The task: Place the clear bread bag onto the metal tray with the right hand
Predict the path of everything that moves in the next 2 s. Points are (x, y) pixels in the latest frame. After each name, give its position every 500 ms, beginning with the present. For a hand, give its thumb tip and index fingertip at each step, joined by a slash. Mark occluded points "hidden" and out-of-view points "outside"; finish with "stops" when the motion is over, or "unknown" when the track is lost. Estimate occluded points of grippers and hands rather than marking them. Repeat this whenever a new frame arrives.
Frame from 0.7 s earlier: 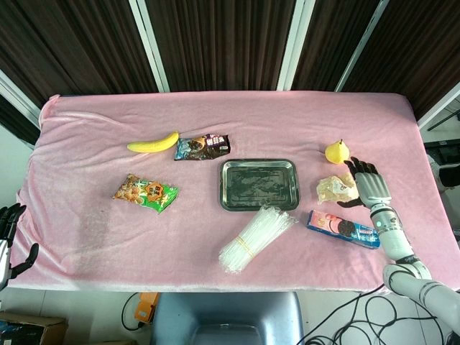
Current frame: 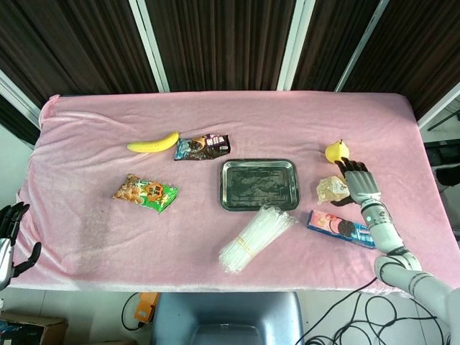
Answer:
clear bread bag: (338, 189) (333, 190) (331, 180) (270, 185) (258, 189)
right robot hand: (331, 203)/(335, 161) (317, 203)/(319, 175) (319, 175)/(323, 160) (274, 173)/(281, 133) (319, 191)/(334, 141)

